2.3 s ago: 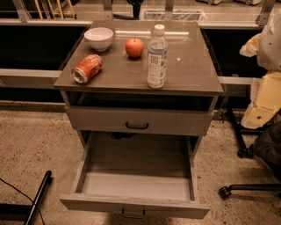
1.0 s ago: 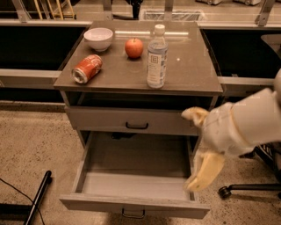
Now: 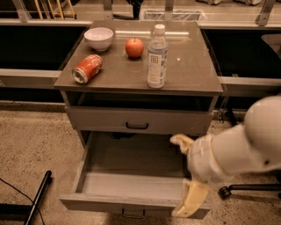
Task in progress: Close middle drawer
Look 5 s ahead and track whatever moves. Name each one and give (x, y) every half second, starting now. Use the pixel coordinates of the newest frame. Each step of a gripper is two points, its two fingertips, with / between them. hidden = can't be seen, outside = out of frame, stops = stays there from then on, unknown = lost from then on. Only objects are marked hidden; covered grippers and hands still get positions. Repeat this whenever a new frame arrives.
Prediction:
gray drawer with black handle: (137, 175) (137, 175) (137, 175) (137, 175) (137, 175) (137, 175) (137, 175) (137, 169) (137, 161) (137, 159) (137, 158)
robot gripper: (171, 139)/(173, 214) (158, 174)/(166, 223) (160, 177)/(167, 223) (165, 193)/(170, 223) (167, 209)/(169, 223) (166, 220)/(166, 223) (165, 219)/(165, 223) (165, 203)/(165, 223) (169, 189)/(165, 223) (165, 192)/(162, 223) (153, 201)/(152, 223)

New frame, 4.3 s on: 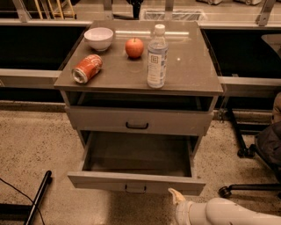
gray drawer with black handle: (137, 159) (137, 158) (137, 158) (138, 157) (138, 153) (138, 151) (138, 149) (139, 147) stops
robot gripper: (169, 189)/(165, 223) (157, 198)/(156, 223) (152, 198)/(151, 213) (153, 190)/(151, 204) (158, 176)/(151, 211) (158, 174)/(151, 214) (159, 171)/(151, 218) (158, 166)/(153, 209) (158, 166)/(153, 206) (157, 167)/(153, 200) (156, 166)/(154, 189)

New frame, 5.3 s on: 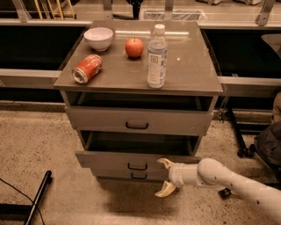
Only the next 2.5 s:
gray drawer with black handle: (139, 145) (139, 140) (139, 139) stops
robot gripper: (157, 160)/(155, 195) (159, 156)/(156, 196) (159, 155)/(155, 190) (160, 154)/(156, 187) (163, 151)/(157, 190) (164, 150)/(158, 190)

